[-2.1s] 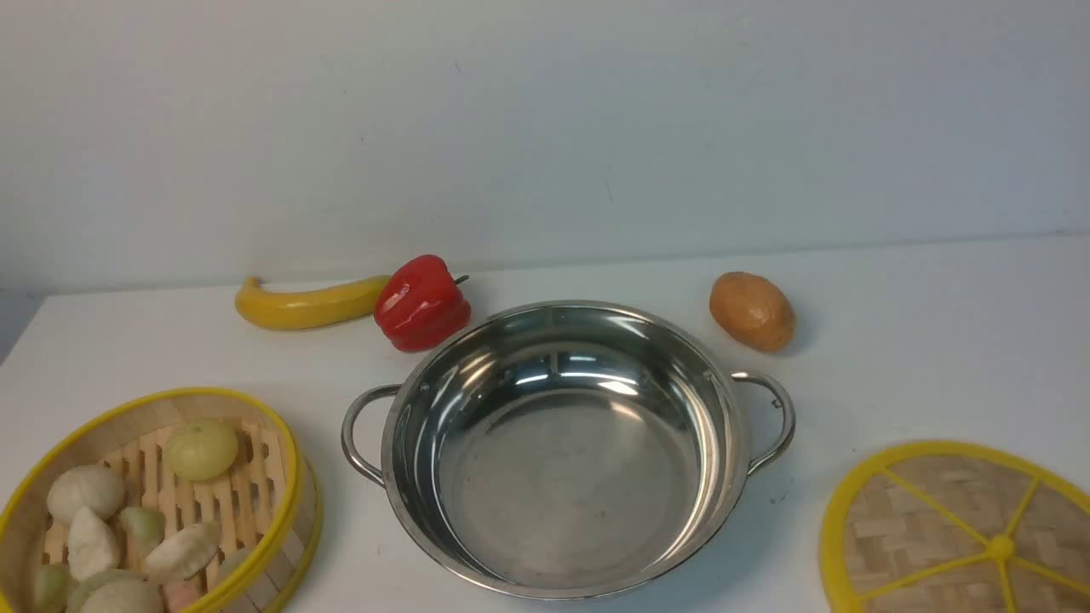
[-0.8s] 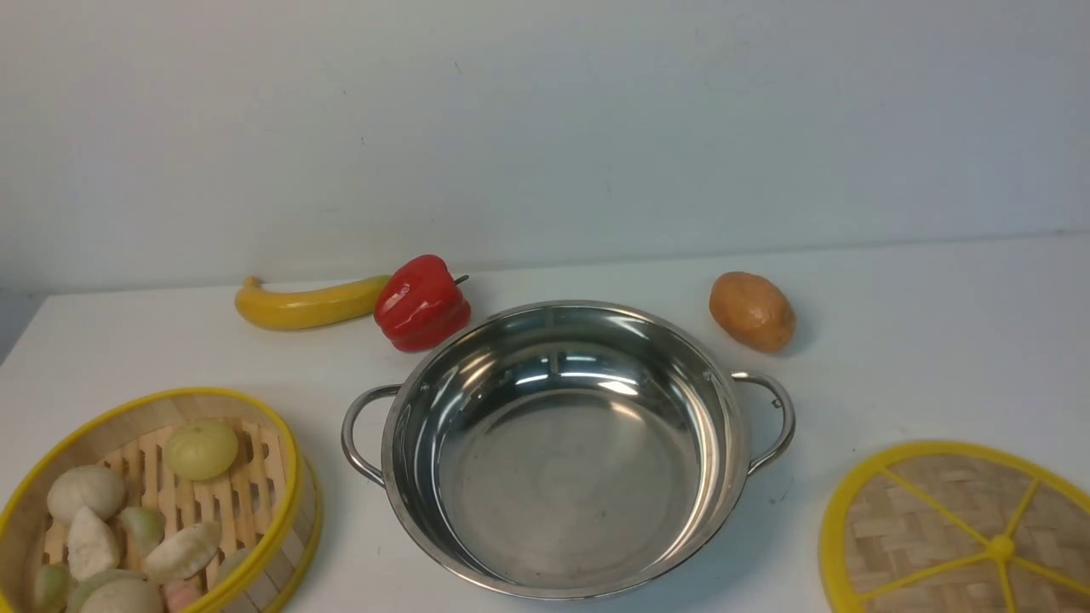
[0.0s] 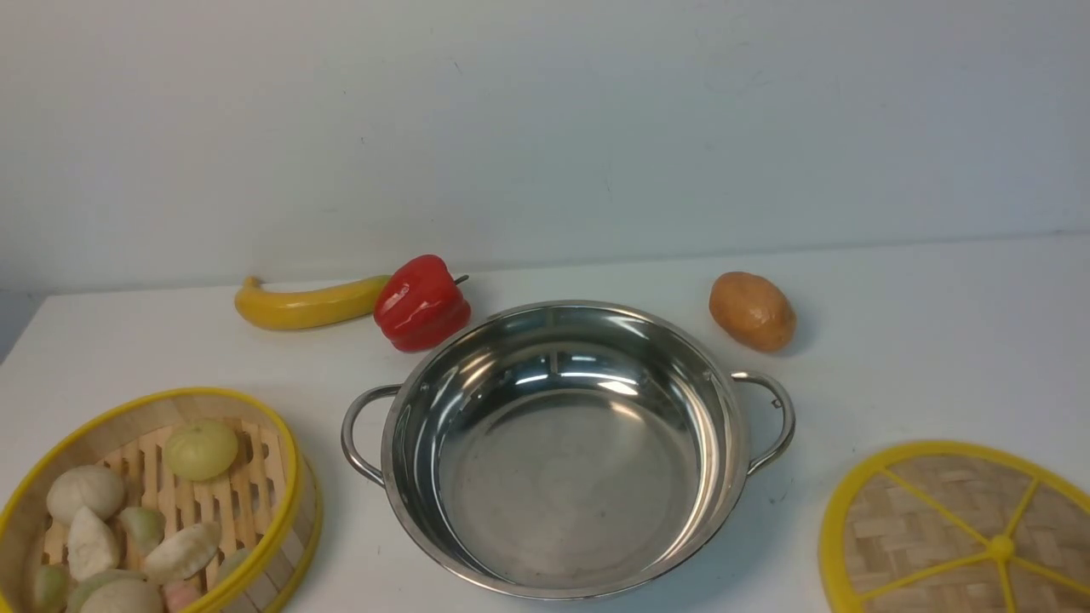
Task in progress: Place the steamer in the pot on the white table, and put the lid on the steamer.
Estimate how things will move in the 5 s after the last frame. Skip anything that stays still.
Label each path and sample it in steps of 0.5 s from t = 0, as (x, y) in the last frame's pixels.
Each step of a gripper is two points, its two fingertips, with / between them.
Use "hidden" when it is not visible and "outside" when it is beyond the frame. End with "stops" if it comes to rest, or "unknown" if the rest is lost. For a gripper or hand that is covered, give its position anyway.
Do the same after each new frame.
bamboo steamer with dumplings: (155, 518) (155, 518) (155, 518) (155, 518) (155, 518) (155, 517) (157, 508) (159, 499) (163, 488) (162, 479) (131, 489)
robot's left gripper: outside (26, 610)/(60, 597) (57, 573)/(104, 569) (180, 428)/(230, 431) (234, 436)/(279, 436) (267, 453)/(309, 455) (290, 464)/(331, 466) (293, 468)/(325, 470) (305, 470)/(311, 470) (301, 470)/(307, 470) (256, 455)/(265, 455)

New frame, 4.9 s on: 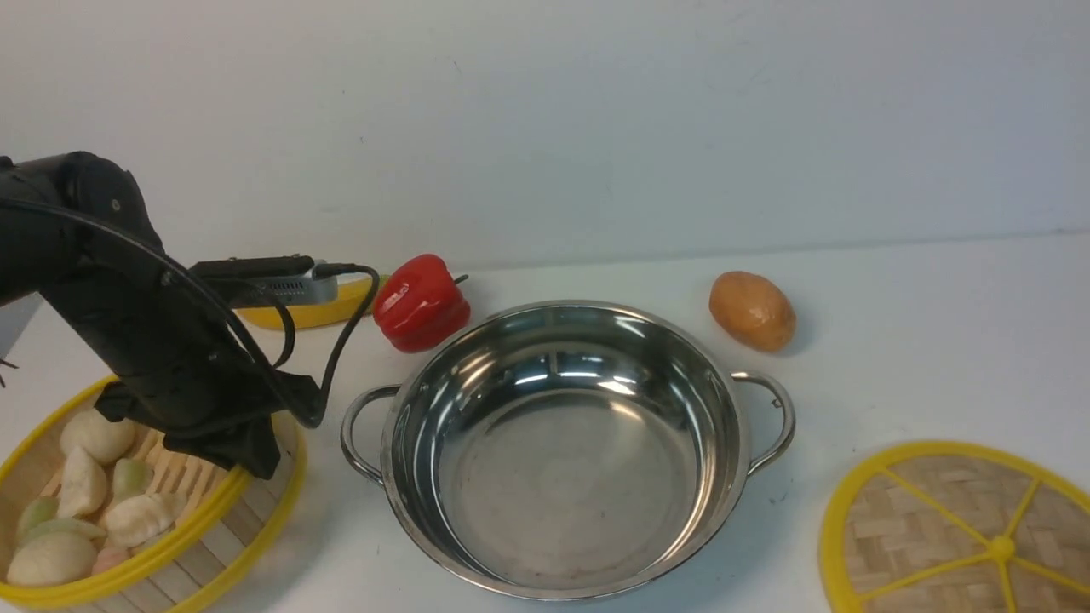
bamboo steamer with dumplings: (140, 489) (109, 490) (247, 444) (384, 397) (473, 396) (499, 407) (522, 417) (555, 421) (561, 435) (561, 452) (563, 458)
robot's left gripper: (271, 458)/(279, 457) (241, 449)/(251, 449) (372, 312)/(383, 315) (505, 365)/(515, 370) (601, 451)/(611, 459) (615, 448)/(625, 456) (655, 468)/(665, 476) (670, 466)/(679, 475) (665, 488)/(673, 496) (669, 497)/(679, 506) (662, 479)/(703, 519)

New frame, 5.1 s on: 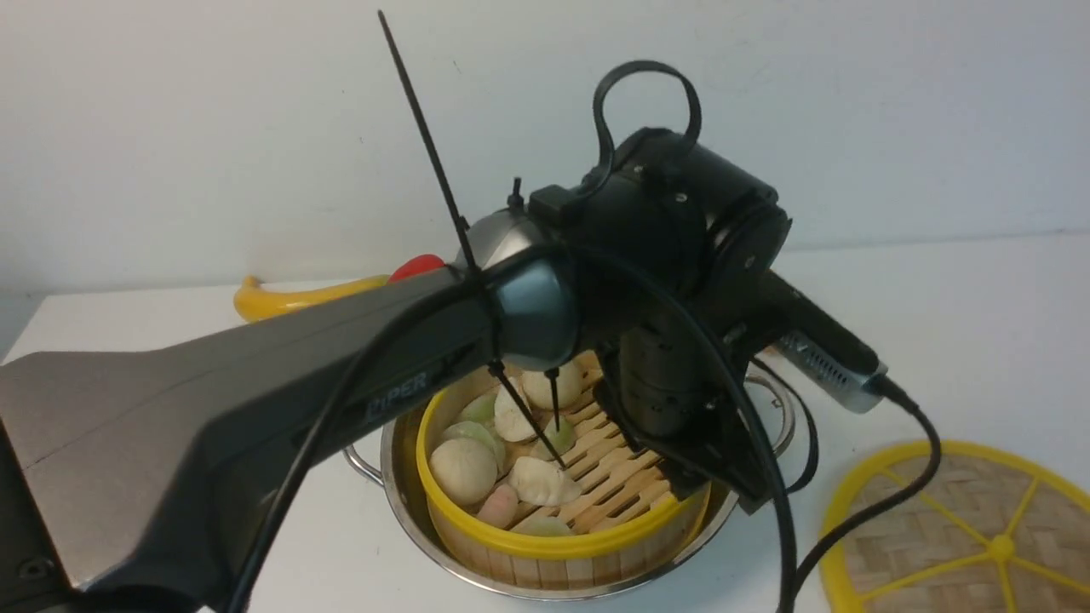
robot's left gripper: (668, 460)/(710, 500) (701, 318)/(747, 357) (728, 264)/(738, 271) (730, 202)/(730, 202) outside (157, 234)/(157, 234) (16, 535)/(17, 534) outside outside outside outside

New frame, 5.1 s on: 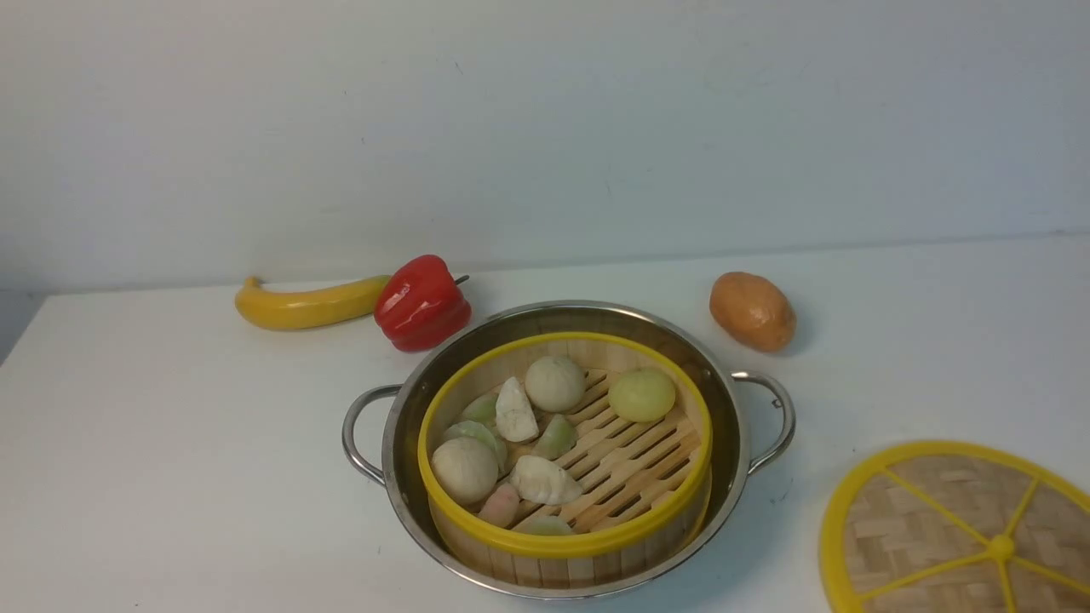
robot's right gripper: outside outside outside outside outside outside outside (1041, 507)/(1075, 499) (995, 546)/(1030, 532) (991, 553)/(1027, 540) (987, 565)/(1017, 554)

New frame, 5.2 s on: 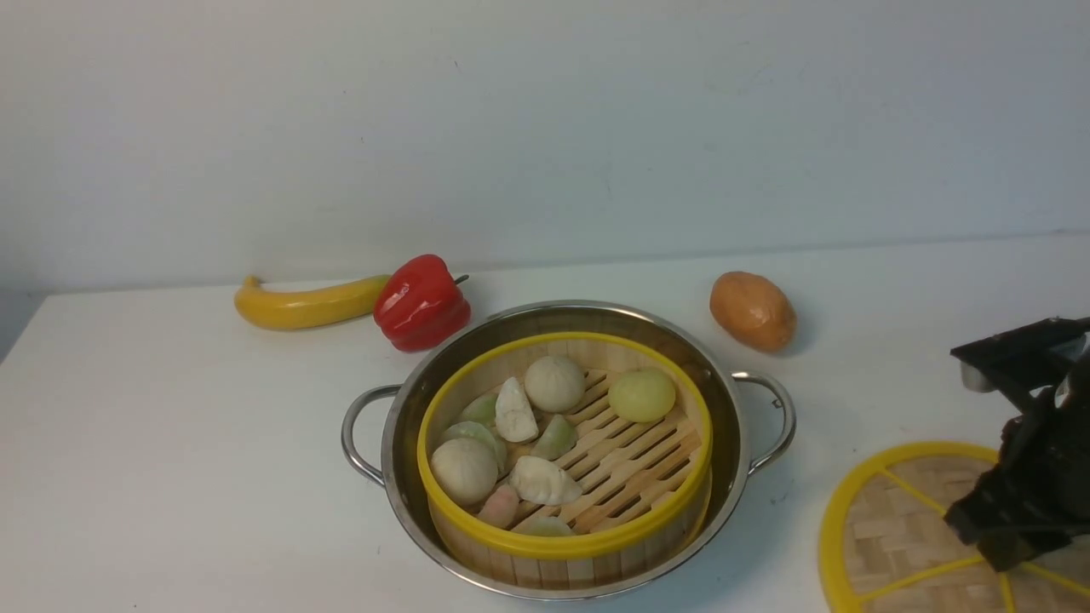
yellow-rimmed woven lid: (993, 557) (999, 511) (990, 404) (824, 351) (660, 332) (595, 390) (579, 406) (575, 410) stops
robot's right gripper: (992, 563)/(1011, 556) (1010, 530)/(1024, 525) (1002, 376)/(1016, 370) (891, 265)/(905, 261) (662, 294)/(673, 287) (591, 349)/(601, 341) (571, 358)/(581, 350) (564, 375)/(574, 367) (570, 373)/(580, 364) (559, 373)/(569, 365) (545, 371)/(554, 362)

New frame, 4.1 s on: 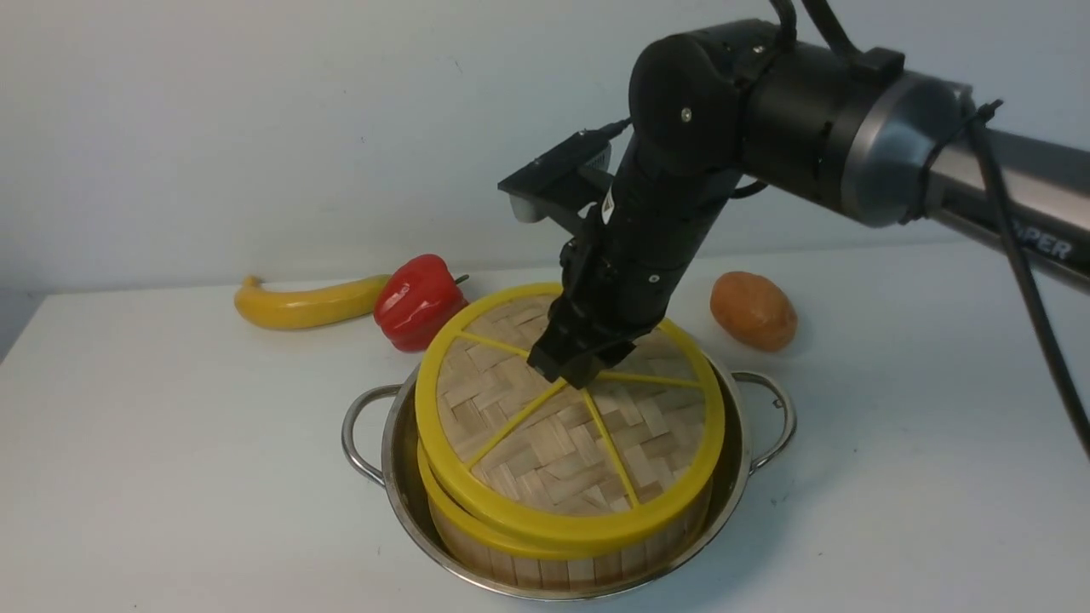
yellow-rimmed woven lid: (571, 415) (572, 415) (573, 415) (574, 415) (562, 376) (556, 374) (563, 411) (566, 429) (567, 436) stops
robot's right gripper: (570, 373)/(580, 364) (558, 377)/(568, 368) (542, 366)/(551, 357) (559, 368)/(568, 359) (543, 305)/(552, 295) (529, 311)/(540, 303) (554, 355)/(563, 347) (558, 388)/(567, 379) (558, 388)/(567, 379) (555, 389)/(564, 380) (544, 382)/(554, 372)

